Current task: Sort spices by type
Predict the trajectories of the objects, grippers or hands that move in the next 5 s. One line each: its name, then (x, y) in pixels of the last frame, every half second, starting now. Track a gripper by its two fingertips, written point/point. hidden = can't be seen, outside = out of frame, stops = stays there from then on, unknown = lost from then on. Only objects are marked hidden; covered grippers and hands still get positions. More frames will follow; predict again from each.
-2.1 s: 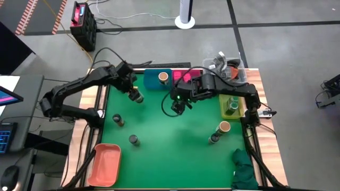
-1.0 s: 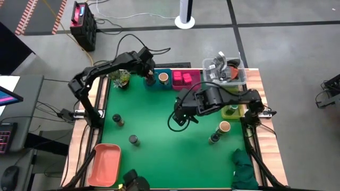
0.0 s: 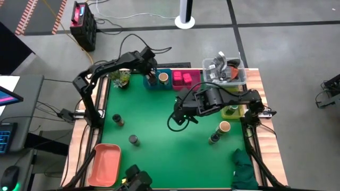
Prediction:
red spice bottle with black cap: (118, 120) (118, 120) (118, 120) (118, 120) (118, 120) (118, 120) (120, 120) (122, 121) (116, 131) (110, 142) (105, 150)
robot's left gripper: (150, 72)/(155, 80) (150, 71)/(155, 80) (137, 87)/(142, 98) (123, 102)/(130, 112) (119, 108)/(126, 118) (115, 113)/(122, 121) (116, 116)/(124, 123) (116, 118)/(122, 123) (118, 118)/(122, 122) (118, 131)/(121, 136) (103, 148)/(104, 155)
robot's right gripper: (177, 109)/(187, 100) (181, 96)/(190, 86) (179, 105)/(185, 94) (184, 123)/(189, 112) (185, 133)/(190, 121) (184, 132)/(189, 121) (183, 131)/(189, 120) (183, 130)/(188, 119) (183, 130)/(189, 119) (183, 124)/(189, 115) (182, 122)/(190, 116)

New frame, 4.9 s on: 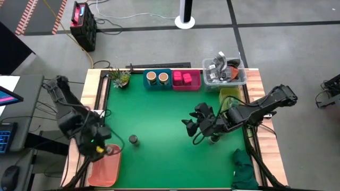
red spice bottle with black cap: (105, 150) hidden hidden hidden hidden (104, 176) stops
blue-label spice bottle with black cap: (134, 141) (134, 141) (134, 141) (134, 141) (134, 141) (134, 141) (134, 141) (134, 141) (134, 141) (129, 143) (125, 144)
robot's left gripper: (106, 145)/(107, 152) (103, 162)/(102, 170) (106, 170)/(103, 178) (105, 171)/(103, 180) (103, 169)/(99, 182) (112, 152)/(112, 164) (127, 136)/(127, 148) (130, 134)/(131, 145) (135, 136)/(135, 146) (137, 137)/(136, 146) (131, 138)/(131, 144)

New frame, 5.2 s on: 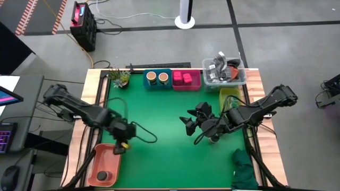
blue-label spice bottle with black cap: (123, 145) (106, 157) hidden hidden hidden (108, 169) hidden hidden hidden hidden hidden
robot's left gripper: (127, 141)/(126, 147) (109, 151)/(109, 158) (106, 159)/(105, 167) (106, 161)/(106, 170) (106, 160)/(106, 171) (105, 157)/(103, 168) (110, 160)/(107, 170) (110, 160)/(106, 170) (109, 162)/(105, 172) (109, 156)/(106, 166) (107, 159)/(105, 169)

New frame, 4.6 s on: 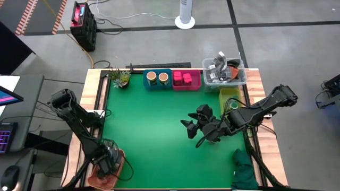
red spice bottle with black cap: (109, 175) (110, 174) (112, 173) (113, 172) (115, 171) stops
blue-label spice bottle with black cap: hidden hidden hidden hidden hidden hidden hidden (133, 134) (138, 131) (142, 129) (142, 129)
robot's left gripper: (109, 156)/(106, 166) (105, 163)/(102, 173) (106, 157)/(105, 167) (112, 150)/(109, 160) (111, 152)/(109, 159) (107, 151)/(106, 159) (117, 144)/(118, 150) (134, 139)/(137, 142) (140, 139)/(143, 139) (143, 139)/(144, 138) (143, 139)/(144, 137)
robot's right gripper: (181, 121)/(188, 115) (180, 119)/(188, 113) (180, 119)/(188, 113) (180, 119)/(188, 113) (180, 119)/(188, 113) (180, 119)/(188, 113) (169, 135)/(176, 128) (152, 142)/(156, 130) (147, 134)/(149, 122) (144, 131)/(145, 121) (143, 130)/(144, 121)

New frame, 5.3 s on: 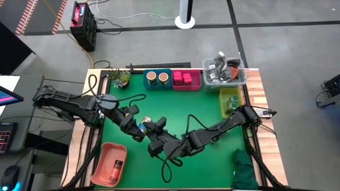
blue-label spice bottle with black cap: (142, 129) (144, 129) (149, 132) (147, 133) (145, 134) (143, 135) (125, 141) (111, 149) (109, 150) stops
robot's left gripper: (144, 138)/(144, 137) (143, 134)/(142, 134) (134, 117)/(132, 124) (142, 123)/(139, 135) (147, 126)/(143, 139) (145, 129)/(143, 136) (125, 137)/(122, 144) (116, 145)/(114, 153) (116, 147)/(116, 155) (118, 144)/(118, 152) (114, 147)/(113, 158)
robot's right gripper: (143, 129)/(143, 122) (144, 130)/(144, 124) (151, 138)/(154, 129) (145, 139)/(149, 132) (143, 139)/(148, 132) (142, 139)/(147, 132) (157, 141)/(164, 129) (163, 143)/(171, 132) (164, 147)/(172, 136) stops

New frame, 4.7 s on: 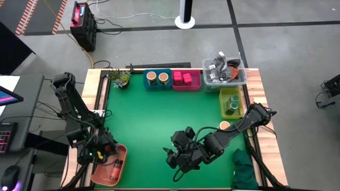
red spice bottle with black cap: (116, 170) (116, 171) (116, 172) (115, 172) (115, 173) (114, 173) (114, 173) (114, 173) (115, 173) (120, 162) (132, 147)
robot's left gripper: (117, 144)/(117, 154) (114, 147)/(111, 158) (110, 163)/(101, 175) (111, 166)/(100, 173) (115, 169)/(103, 171) (116, 168)/(106, 169) (118, 171)/(108, 171) (118, 169)/(110, 170) (116, 165)/(108, 167) (115, 155)/(108, 161) (131, 142)/(127, 150)
robot's right gripper: (163, 148)/(171, 137) (163, 147)/(171, 136) (161, 144)/(170, 134) (161, 144)/(170, 134) (161, 146)/(170, 136) (161, 146)/(170, 136) (161, 145)/(170, 135) (162, 146)/(171, 136) (162, 145)/(170, 136) (168, 152)/(175, 144) (156, 152)/(163, 143)

